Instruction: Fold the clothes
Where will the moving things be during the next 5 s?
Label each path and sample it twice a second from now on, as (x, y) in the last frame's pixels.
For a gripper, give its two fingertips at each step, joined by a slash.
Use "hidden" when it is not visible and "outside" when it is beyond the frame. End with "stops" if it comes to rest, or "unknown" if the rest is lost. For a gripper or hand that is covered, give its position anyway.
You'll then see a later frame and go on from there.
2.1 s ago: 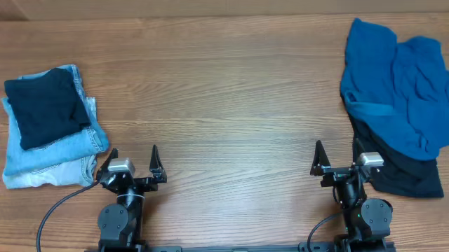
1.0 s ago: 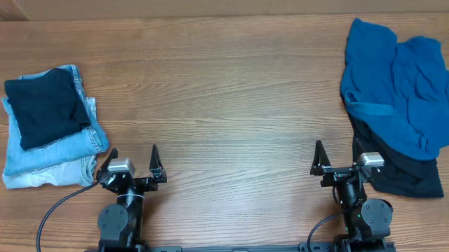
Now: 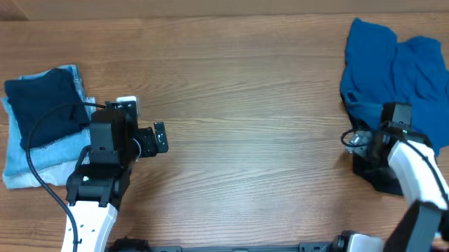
black t-shirt: (393, 142) (387, 140) (295, 109) (268, 118) stops
blue shirt: (398, 88) (398, 88) (372, 94) (342, 104) (342, 104) (340, 102) (372, 111) (394, 118) stops
robot's left gripper: (124, 130)/(161, 126) (124, 130)/(161, 125) (127, 131)/(163, 127) (127, 131)/(163, 126) (127, 130)/(163, 126) (127, 131)/(163, 126) (127, 131)/(163, 127) (127, 131)/(163, 127) (159, 147)/(177, 144) (168, 158)/(186, 153) (168, 155)/(187, 148)
robot's right gripper: (354, 152)/(386, 168) (356, 156)/(357, 156) (248, 104)/(248, 104) (259, 109)/(287, 88) (260, 139)/(283, 121) (272, 129)/(272, 128) outside (366, 81)/(381, 83) (316, 123)/(330, 123) stops

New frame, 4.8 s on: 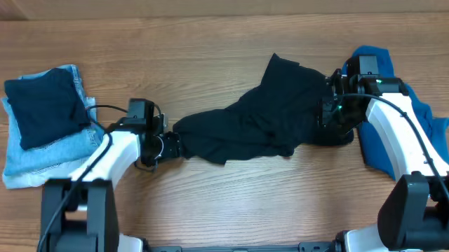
black t-shirt: (268, 118) (268, 118) (234, 115) (184, 111) (184, 111) (184, 111) (224, 86) (228, 95) (236, 95) stops
robot's left gripper: (165, 158)/(184, 152) (179, 143)/(188, 140) (120, 83)/(120, 83) (122, 87)/(122, 87) (122, 89)/(122, 89) (122, 90)/(122, 90) (121, 90)/(121, 90) (121, 90)/(121, 90) (94, 64)/(130, 54) (181, 113)/(213, 113) (200, 144)/(225, 141)
robot's right gripper: (315, 122)/(331, 122) (315, 122)/(331, 122) (313, 121)/(329, 121) (222, 126)/(235, 118) (203, 146)/(215, 132) (211, 140)/(211, 140) (337, 62)/(337, 62) (334, 78)/(334, 78) (330, 77)/(330, 77) stops

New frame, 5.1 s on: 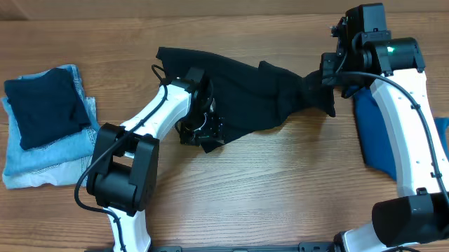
black t-shirt: (237, 95) (236, 94) (235, 93) (231, 98) (228, 102) (228, 102) (231, 89) (232, 92) (232, 100) (232, 107) (233, 114)
robot's left gripper: (199, 145)/(224, 142) (204, 144)/(215, 142) (182, 119)/(182, 119) (134, 107)/(134, 106) (134, 107)/(134, 107) (134, 107)/(134, 107) (130, 89)/(130, 89) (104, 54)/(105, 54) (69, 56)/(70, 56) (108, 54)/(108, 54) (147, 82)/(147, 82)
robot's right gripper: (329, 77)/(329, 77) (329, 77)/(329, 77) (329, 83)/(329, 83) (295, 115)/(308, 114) (276, 119)/(288, 118) (283, 124)/(283, 124) (326, 72)/(326, 72) (384, 47)/(385, 47) (395, 50)/(395, 50) (334, 75)/(335, 75) (318, 88)/(332, 86)

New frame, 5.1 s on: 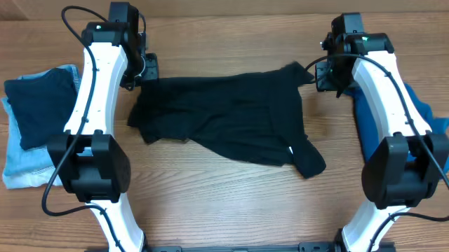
black t-shirt: (233, 115) (230, 116) (231, 116) (233, 115) (234, 107) (235, 91) (222, 80) (224, 69) (235, 93) (246, 100) (223, 85)
robot's left gripper: (148, 82)/(148, 82) (150, 83)/(150, 83) (153, 84)/(153, 84) (153, 84)/(154, 84) (140, 58)/(140, 58) (62, 39)/(62, 39) (123, 5)/(123, 5) (118, 49)/(118, 49) (137, 106)/(137, 106) (54, 89)/(54, 89) (117, 6)/(117, 6)
robot's right gripper: (319, 89)/(334, 88) (270, 100)/(280, 96) (303, 91)/(303, 91) (298, 86)/(305, 85) (347, 20)/(347, 20) (399, 51)/(402, 51) (323, 9)/(323, 9) (335, 57)/(335, 57) (322, 104)/(322, 104) (438, 48)/(444, 48) outside

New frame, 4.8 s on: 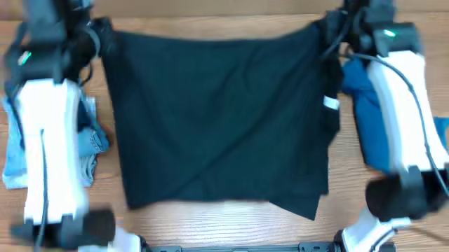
black t-shirt: (224, 118) (221, 21) (223, 65) (226, 86) (229, 93) (230, 97) (230, 97) (230, 98) (230, 99) (230, 99) (230, 103)
robot's left gripper: (109, 32)/(109, 32) (76, 13)/(76, 13) (139, 115)/(139, 115) (134, 132)/(134, 132) (147, 157)/(148, 157) (147, 154)/(148, 154) (147, 153)/(148, 153) (141, 154)/(141, 154) (140, 154)/(140, 154) (140, 153)/(140, 153) (136, 158)/(137, 158)
robot's right gripper: (334, 19)/(334, 19) (364, 4)/(364, 4) (325, 122)/(325, 122) (330, 142)/(331, 142) (321, 128)/(339, 130) (294, 113)/(311, 108) (300, 124)/(300, 124) (310, 151)/(313, 151) (312, 149)/(325, 152) (307, 152)/(307, 152) (318, 176)/(318, 176)

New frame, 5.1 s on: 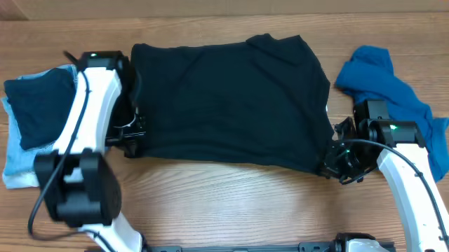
black t-shirt: (230, 104) (230, 109) (230, 114) (230, 108) (230, 101) (230, 97) stops
robot's left gripper: (133, 155)/(133, 155) (120, 157)/(133, 154) (148, 81)/(148, 81) (166, 94)/(166, 94) (163, 66)/(163, 66) (133, 97)/(147, 96) (138, 168)/(152, 166) (138, 171)/(153, 168) (138, 171)/(153, 168) (127, 162)/(146, 157) (127, 169)/(142, 162)
robot's right gripper: (319, 173)/(319, 173) (315, 177)/(323, 180) (310, 103)/(310, 103) (308, 94)/(308, 94) (309, 77)/(316, 76) (318, 102)/(354, 105) (307, 163)/(331, 172) (302, 174)/(317, 180) (307, 177)/(307, 177) (308, 167)/(308, 167) (308, 168)/(308, 168)

